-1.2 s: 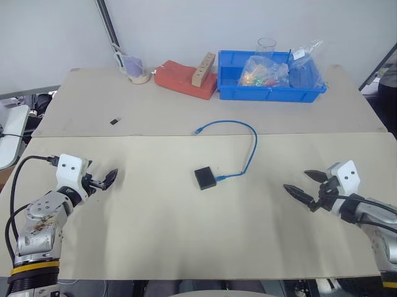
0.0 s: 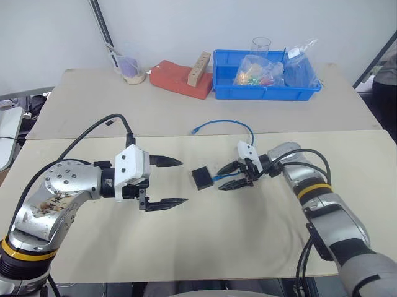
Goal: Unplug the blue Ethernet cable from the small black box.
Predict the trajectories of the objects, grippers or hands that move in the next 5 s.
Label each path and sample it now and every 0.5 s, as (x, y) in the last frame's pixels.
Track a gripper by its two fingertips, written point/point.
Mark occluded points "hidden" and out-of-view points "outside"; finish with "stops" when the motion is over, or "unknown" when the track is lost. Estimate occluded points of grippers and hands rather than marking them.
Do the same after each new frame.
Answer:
small black box: (202, 178) (204, 161) (197, 155) (191, 155) (192, 159) (194, 159) (195, 159) (189, 161) (179, 163) (171, 156) (164, 148)
blue Ethernet cable: (234, 147) (233, 141) (230, 140) (227, 140) (225, 144) (226, 143) (227, 144) (238, 149) (258, 156) (258, 157) (258, 159)
left gripper: (183, 163)/(189, 199) (167, 152)/(178, 172) (177, 150)/(185, 160) (191, 152)/(195, 157) (193, 157)/(196, 162) (195, 157)/(198, 162) (195, 156)/(198, 162) (190, 159)/(193, 164) (179, 161)/(184, 167) (166, 154)/(177, 162) (153, 147)/(171, 157)
right gripper: (217, 173)/(218, 189) (216, 162)/(216, 169) (210, 155)/(210, 162) (204, 153)/(205, 163) (206, 154)/(206, 176) (206, 158)/(204, 173) (207, 160)/(204, 171) (223, 169)/(221, 175) (243, 178)/(241, 183) (234, 160)/(226, 173) (225, 143)/(211, 162)

